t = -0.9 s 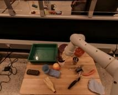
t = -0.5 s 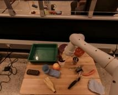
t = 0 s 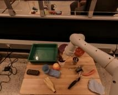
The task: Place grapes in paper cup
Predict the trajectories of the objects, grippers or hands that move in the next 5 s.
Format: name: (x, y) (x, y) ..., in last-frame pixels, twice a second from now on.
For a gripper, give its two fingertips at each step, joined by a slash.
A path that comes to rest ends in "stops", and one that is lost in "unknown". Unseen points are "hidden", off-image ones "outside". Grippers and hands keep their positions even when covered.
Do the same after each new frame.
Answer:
robot's right gripper: (64, 60)/(62, 57) (64, 60)/(62, 57) (64, 60)/(62, 57) (64, 60)/(62, 57) (66, 63)/(61, 54) stops

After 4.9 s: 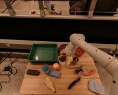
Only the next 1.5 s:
robot's right gripper: (67, 64)/(61, 53) (67, 63)/(61, 53) (69, 60)/(64, 49) (71, 59)/(66, 47)

